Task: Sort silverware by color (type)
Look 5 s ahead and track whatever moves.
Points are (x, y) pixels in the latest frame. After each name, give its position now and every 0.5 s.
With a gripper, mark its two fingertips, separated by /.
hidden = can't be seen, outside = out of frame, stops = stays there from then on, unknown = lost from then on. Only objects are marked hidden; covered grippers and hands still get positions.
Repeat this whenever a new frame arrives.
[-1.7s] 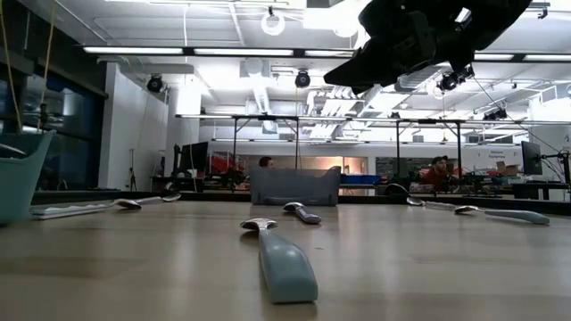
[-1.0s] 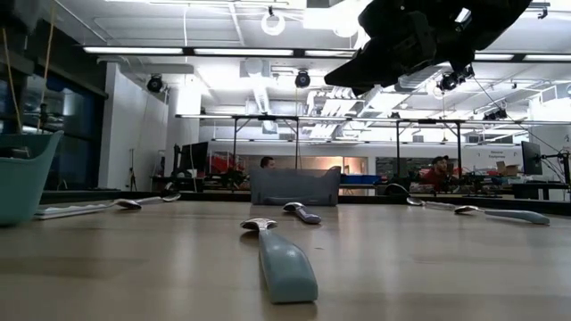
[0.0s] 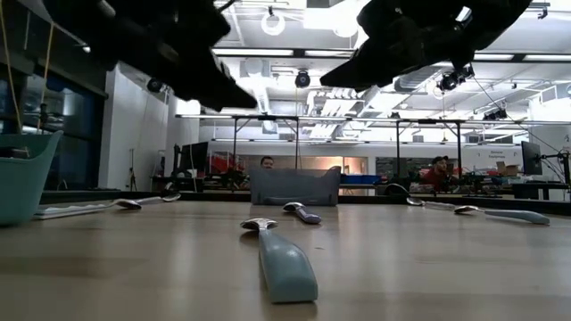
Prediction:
teal-handled spoon: (502, 215) (502, 215) (502, 215) (502, 215) (502, 215) (502, 215) (502, 215) (467, 190) (424, 160) (379, 140) (331, 161)
robot's left gripper: (256, 103)/(256, 103) (250, 127)/(250, 127) (244, 132)/(244, 132) (242, 138)/(242, 138) (235, 146)/(235, 146) (235, 148)/(235, 148) (232, 151)/(232, 151) (219, 158)/(219, 158) stops
robot's right gripper: (321, 82)/(321, 82) (327, 104)/(327, 104) (368, 131)/(368, 131) (400, 153)/(410, 152) (442, 185)/(453, 185) (475, 195)/(490, 196) (483, 221)/(500, 223) (489, 222)/(495, 222) (436, 169)/(437, 169) (358, 134)/(358, 134) (294, 143)/(294, 143)

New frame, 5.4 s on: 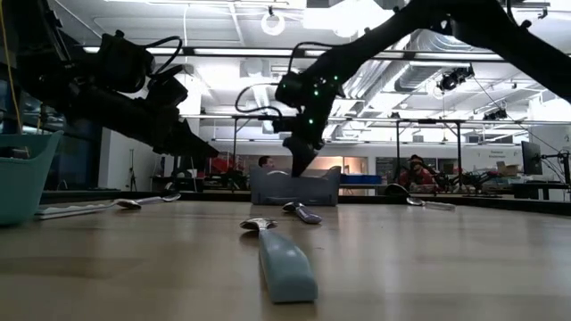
teal-handled spoon: (292, 177) (296, 181) (294, 196) stops
robot's right gripper: (296, 176)/(296, 176) (300, 180)/(300, 180) (299, 187)/(299, 187) (297, 191)/(299, 190) (285, 165)/(285, 164) (246, 144)/(246, 144) (248, 141)/(248, 141) (297, 120)/(297, 120) (333, 99)/(333, 99) (340, 96)/(340, 96) (340, 94)/(340, 94)

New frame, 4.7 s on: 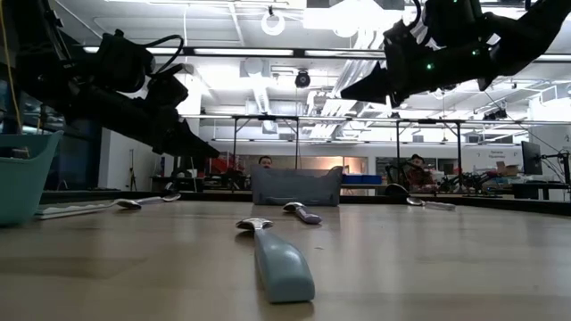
robot's right gripper: (340, 95)/(340, 95) (339, 93)/(339, 93) (338, 93)/(338, 93) (345, 103)/(345, 103) (333, 96)/(333, 96) (328, 116)/(329, 117) (309, 174)/(318, 182) (292, 197)/(305, 200) (299, 205)/(314, 207) (296, 202)/(310, 205) (289, 211)/(304, 214)

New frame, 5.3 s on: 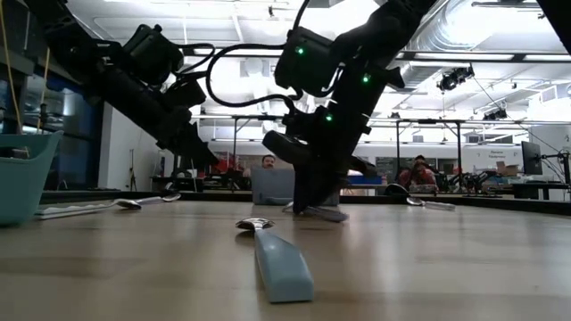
purple-handled spoon: (316, 212) (313, 210) (314, 212) (316, 213) (319, 212) (313, 213) (295, 217) (277, 221) (277, 221) (277, 221) (282, 221)
robot's right gripper: (297, 213)/(303, 213) (303, 175)/(304, 175) (336, 121)/(337, 122) (299, 194)/(312, 195) (293, 213)/(306, 214) (293, 213)/(295, 213) (296, 155)/(296, 155) (332, 103)/(333, 104) (259, 180)/(267, 187) (254, 183)/(261, 188) (259, 213)/(264, 212)

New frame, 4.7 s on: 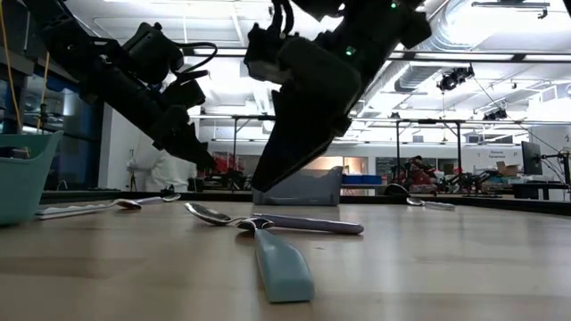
purple-handled spoon: (277, 221) (286, 220) (295, 219) (373, 172) (464, 86) hidden hidden hidden hidden hidden hidden
robot's left gripper: (216, 166)/(216, 166) (213, 169)/(214, 169) (213, 169)/(214, 169) (211, 172)/(211, 172) (211, 172)/(211, 172) (211, 172)/(211, 172) (212, 171)/(212, 171) (213, 169)/(214, 169) (214, 168)/(214, 168) (177, 180)/(177, 180) (121, 168)/(124, 166)
robot's right gripper: (256, 184)/(261, 185) (267, 226)/(273, 224) (299, 237)/(300, 237) (350, 179)/(350, 179) (501, 67)/(501, 69) outside outside outside (386, 152)/(386, 152) (322, 119)/(322, 119) (330, 132)/(330, 132)

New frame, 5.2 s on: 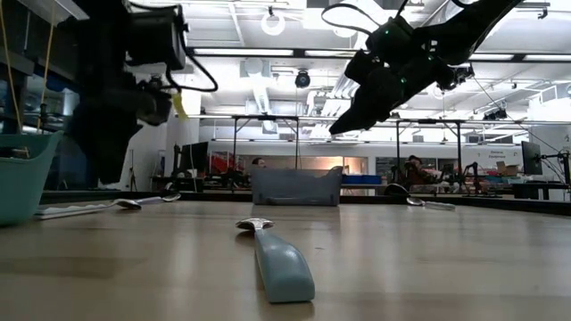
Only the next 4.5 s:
white-handled spoon: (86, 210) (94, 209) (102, 199) (112, 141) (109, 72) hidden hidden hidden hidden hidden
robot's left gripper: (108, 182)/(114, 181) (108, 206)/(115, 207) (131, 208)/(132, 208) (151, 161)/(151, 161) (127, 65)/(127, 65) outside outside outside outside (83, 51)/(75, 33)

